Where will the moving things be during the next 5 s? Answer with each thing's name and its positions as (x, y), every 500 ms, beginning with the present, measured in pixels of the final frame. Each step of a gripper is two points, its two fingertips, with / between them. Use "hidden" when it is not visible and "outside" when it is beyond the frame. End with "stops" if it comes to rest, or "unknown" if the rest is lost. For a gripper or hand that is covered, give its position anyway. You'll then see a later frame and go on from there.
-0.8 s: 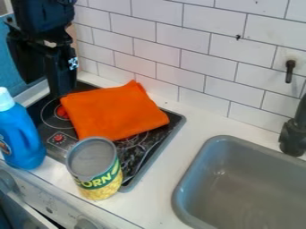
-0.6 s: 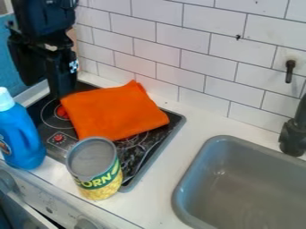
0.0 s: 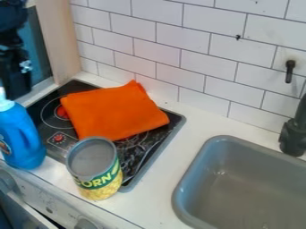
blue detergent bottle: (19, 133) (19, 133) (19, 133) (19, 133) (19, 133) (19, 133) (26, 107) (61, 62) (114, 65) (160, 79) (181, 88)
black robot gripper: (0, 85)/(17, 97) (0, 81)/(0, 92) (0, 84)/(0, 95) (0, 89)/(1, 100) (0, 95)/(3, 106) (0, 102)/(7, 108) (1, 74)/(15, 79) (35, 31)/(53, 36) (92, 36)/(109, 40) (142, 52)/(157, 55) (165, 60)/(181, 64)

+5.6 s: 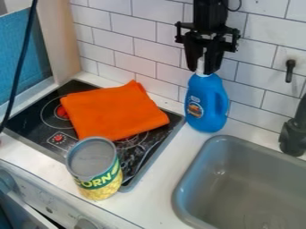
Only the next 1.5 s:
black robot gripper: (193, 70)/(209, 74) (187, 72)/(214, 78) (171, 54)/(204, 62) (135, 60)/(167, 74)

